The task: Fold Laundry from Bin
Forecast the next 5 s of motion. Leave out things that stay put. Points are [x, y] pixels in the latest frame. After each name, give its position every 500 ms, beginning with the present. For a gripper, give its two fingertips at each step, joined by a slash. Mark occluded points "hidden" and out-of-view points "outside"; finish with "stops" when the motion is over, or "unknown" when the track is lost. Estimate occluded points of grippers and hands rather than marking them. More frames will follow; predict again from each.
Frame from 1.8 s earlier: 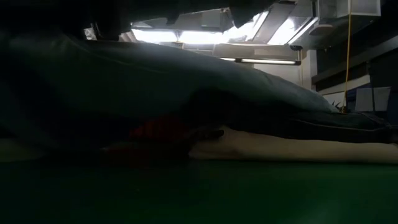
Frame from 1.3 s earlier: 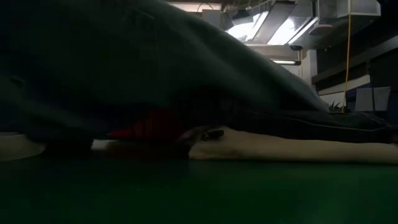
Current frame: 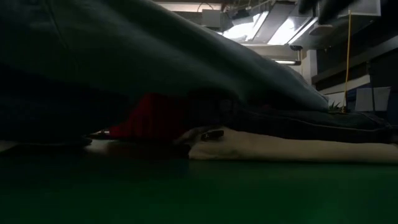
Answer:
light blue jeans: [124, 67] [124, 67] [124, 67] [125, 68] [142, 67] [162, 65] [183, 63] [193, 97] [202, 140] stops
right gripper: [301, 14]/[322, 24] [308, 67]/[324, 79] [313, 100]/[325, 112] [318, 110]/[324, 113] outside outside outside outside outside [318, 38]/[337, 38] [270, 65]/[273, 65]

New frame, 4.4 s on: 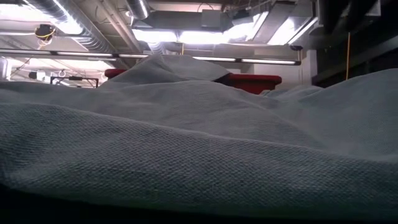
light blue jeans: [202, 140] [202, 140] [202, 140] [202, 140] [203, 139] [206, 135] [209, 132] stops
left gripper: outside outside outside outside [69, 82]/[78, 82] [56, 94]/[65, 94] [42, 107]/[52, 106] [35, 115]/[45, 114] [37, 115]/[47, 114] stops
right gripper: [327, 32]/[349, 32] [279, 59]/[286, 59] [274, 87]/[279, 87] [290, 100]/[298, 100] [294, 91]/[300, 91] outside outside outside outside outside outside

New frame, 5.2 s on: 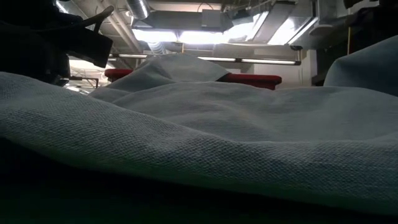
light blue jeans: [211, 129] [211, 129] [220, 129] [227, 130] [227, 132] [227, 132] [227, 132] [227, 132] [222, 129] [218, 125] [218, 125]
left gripper: [39, 115]/[49, 114] [39, 115]/[49, 114] [38, 114]/[48, 113] [51, 106]/[60, 105] [118, 61]/[123, 62] [179, 8]/[183, 8] outside [334, 24]/[336, 17] [308, 76]/[311, 70] [294, 93]/[298, 88] [299, 79]/[303, 73]

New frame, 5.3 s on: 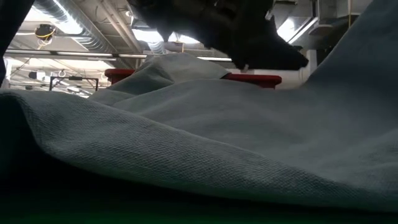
light blue jeans: [218, 126] [216, 126] [215, 127] [215, 126] [215, 122] [215, 118] [215, 126] stops
left gripper: [304, 67]/[307, 61] outside outside outside outside outside outside outside [144, 29]/[151, 26] [153, 52]/[181, 49] [146, 84]/[192, 83]

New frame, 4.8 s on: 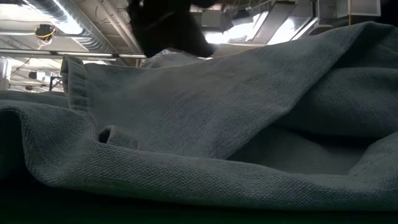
light blue jeans: [215, 126] [215, 126] [214, 127] [213, 129] [213, 129] [212, 129] [207, 120] [200, 113] [197, 121] [201, 143] [202, 149]
left gripper: [149, 57]/[208, 56] [141, 124]/[169, 124] [112, 158]/[146, 150] [117, 169]/[138, 158] [118, 170]/[133, 160] [117, 169]/[128, 161] [87, 65]/[99, 61] outside outside [32, 22]/[47, 19] [64, 54]/[78, 51]

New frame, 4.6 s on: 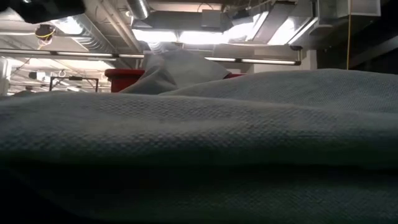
light blue jeans: [202, 149] [202, 149] [202, 149] [202, 149] [202, 149] [202, 147] [202, 145] [202, 142] stops
left gripper: [32, 22]/[47, 19] [76, 66]/[89, 63] [119, 109]/[131, 107] [124, 115]/[137, 113] [125, 115]/[137, 113] [127, 111]/[137, 109] [129, 106]/[138, 104] [132, 101]/[138, 100] [134, 100]/[140, 98] [136, 99]/[143, 97] [139, 98]/[145, 96]
right gripper: outside outside outside [326, 78]/[341, 81] [332, 105]/[345, 108] [343, 100]/[355, 103] [356, 90]/[367, 92] [368, 79]/[379, 81] [358, 80]/[373, 82] [345, 82]/[365, 85] [331, 84]/[356, 87]

